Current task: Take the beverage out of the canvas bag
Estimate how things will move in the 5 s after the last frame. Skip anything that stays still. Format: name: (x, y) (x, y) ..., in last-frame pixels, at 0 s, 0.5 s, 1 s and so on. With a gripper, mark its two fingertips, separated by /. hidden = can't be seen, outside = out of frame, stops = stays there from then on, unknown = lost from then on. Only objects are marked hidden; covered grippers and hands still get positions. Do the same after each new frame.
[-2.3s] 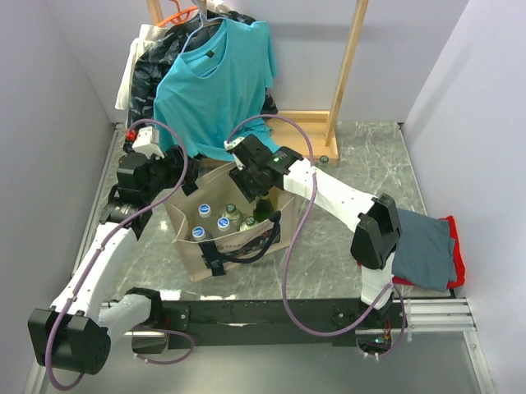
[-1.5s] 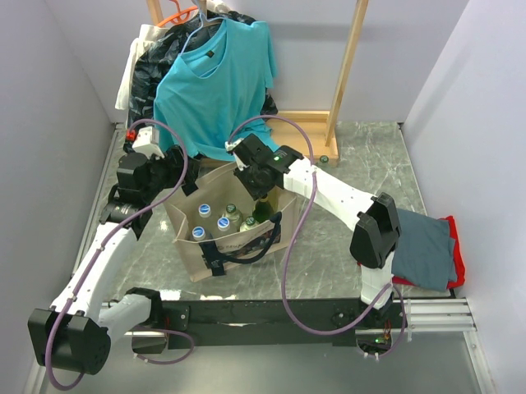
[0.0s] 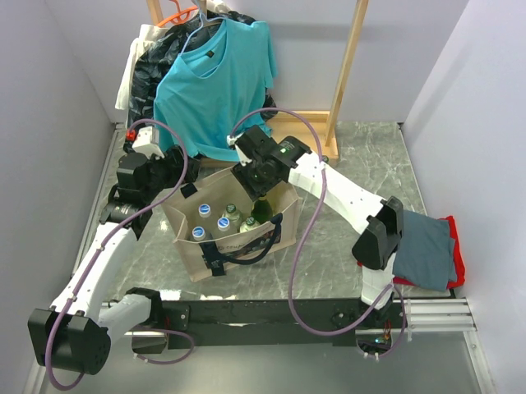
green glass bottle: (262, 211) (262, 211) (262, 210) (260, 206) (260, 203) (261, 199) (261, 193) (262, 184) (266, 176) (269, 170) (278, 165)
robot's right gripper: (252, 197)/(266, 187) (255, 198)/(270, 188) (256, 199)/(263, 195) (256, 198)/(263, 194) (255, 192)/(262, 187) (253, 184)/(261, 179) (254, 180)/(261, 175) (255, 168)/(263, 162) (258, 158)/(267, 153) (261, 150)/(270, 144) (269, 139)/(279, 134)

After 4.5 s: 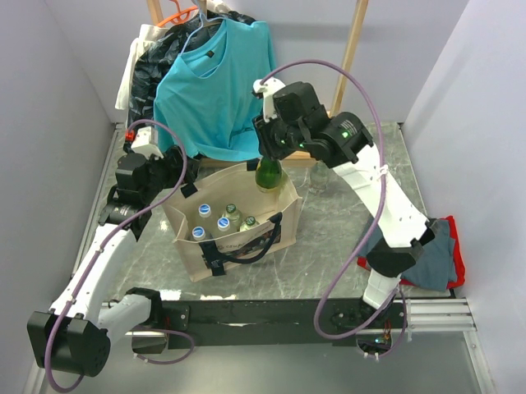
green glass bottle: (269, 170) (278, 165) (284, 157) (297, 151) (314, 151) (331, 159) (339, 168) (342, 173) (342, 177) (340, 180) (339, 181)
robot's right gripper: (260, 150)/(270, 145) (269, 139)/(279, 134) (274, 129)/(284, 124) (290, 116)/(301, 112) (306, 118)/(317, 116) (330, 124)/(341, 124) (342, 142)/(352, 143) (350, 152)/(359, 155) (348, 150)/(357, 153) (344, 155)/(353, 157) (344, 156)/(352, 158)

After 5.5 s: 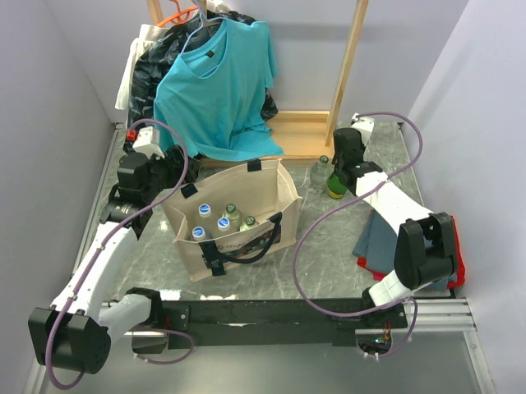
robot's right gripper: (343, 155)/(352, 158) (339, 144)/(357, 150) (341, 127)/(361, 134) (290, 120)/(313, 116) (259, 136)/(280, 127) (251, 152)/(272, 140) (244, 167)/(267, 152) (241, 194)/(264, 178) (239, 199)/(261, 184) (236, 208)/(258, 191) (236, 208)/(258, 191)

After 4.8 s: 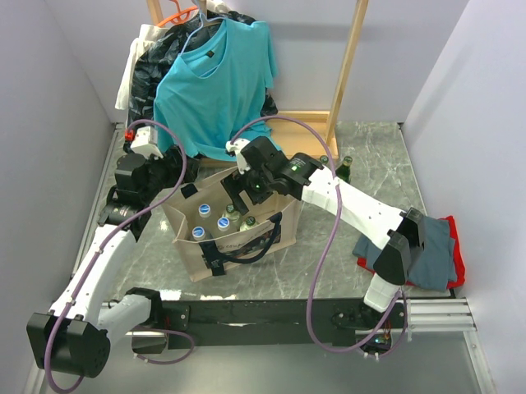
robot's left gripper: (174, 165)/(199, 161) (173, 165)/(198, 161) (173, 165)/(198, 161) (173, 165)/(198, 161) (173, 165)/(198, 161) (173, 165)/(198, 161) (169, 163)/(194, 159) (154, 145)/(183, 140) (143, 136)/(171, 128) (128, 124)/(155, 110) (130, 122)/(156, 106)
robot's right gripper: (236, 208)/(258, 191) (232, 205)/(254, 188) (230, 205)/(252, 187) (228, 203)/(250, 185) (228, 206)/(249, 189) (228, 201)/(247, 187) (228, 195)/(247, 181) (236, 194)/(256, 181) (234, 192)/(253, 179) (231, 186)/(251, 175) (233, 192)/(253, 180)

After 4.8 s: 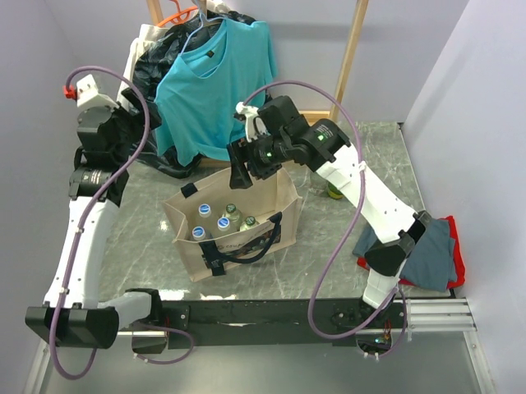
clear glass bottle: (233, 222) (233, 222) (233, 222) (233, 222) (233, 222) (233, 222) (233, 222) (234, 217) (235, 211) (238, 208) (247, 204)
robot's left gripper: (127, 119)/(154, 104) (130, 117)/(156, 102) (132, 119)/(159, 104) (132, 119)/(158, 104) (131, 120)/(158, 105) (132, 121)/(158, 106) (130, 123)/(157, 108) (131, 126)/(157, 111) (131, 126)/(158, 111) (136, 130)/(163, 118) (148, 151)/(175, 142)
robot's right gripper: (231, 186)/(251, 175) (231, 197)/(251, 186) (226, 203)/(246, 192) (223, 209)/(243, 197) (224, 214)/(242, 203) (224, 217)/(238, 208) (229, 217)/(236, 211) (228, 210)/(236, 205) (229, 202)/(236, 196) (233, 198)/(241, 193) (240, 198)/(248, 192)

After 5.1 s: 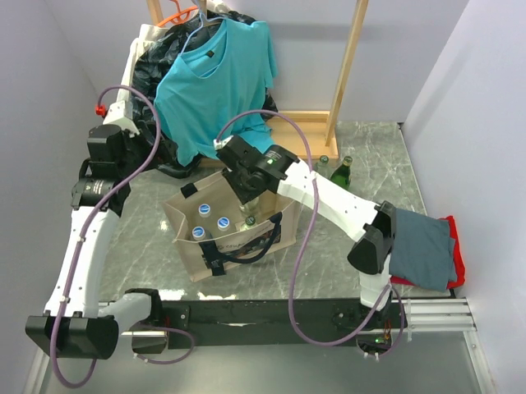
clear glass bottle: (249, 204) (252, 197) (253, 184) (266, 175) (280, 170) (305, 167) (320, 173) (330, 182) (325, 188) (316, 191) (311, 198)
robot's left gripper: (148, 152)/(176, 144) (158, 166)/(183, 160) (161, 165)/(187, 160) (165, 165)/(190, 161) (166, 163)/(191, 159) (166, 164)/(191, 160) (166, 164)/(190, 160) (166, 163)/(190, 160) (167, 166)/(191, 162) stops
robot's right gripper: (243, 198)/(251, 192) (246, 188)/(254, 182) (247, 176)/(257, 171) (263, 163)/(274, 158) (279, 156)/(290, 152) (306, 154)/(318, 151) (324, 158)/(336, 157) (332, 167)/(343, 168) (326, 173)/(336, 174) (317, 172)/(326, 173) (313, 182)/(323, 182)

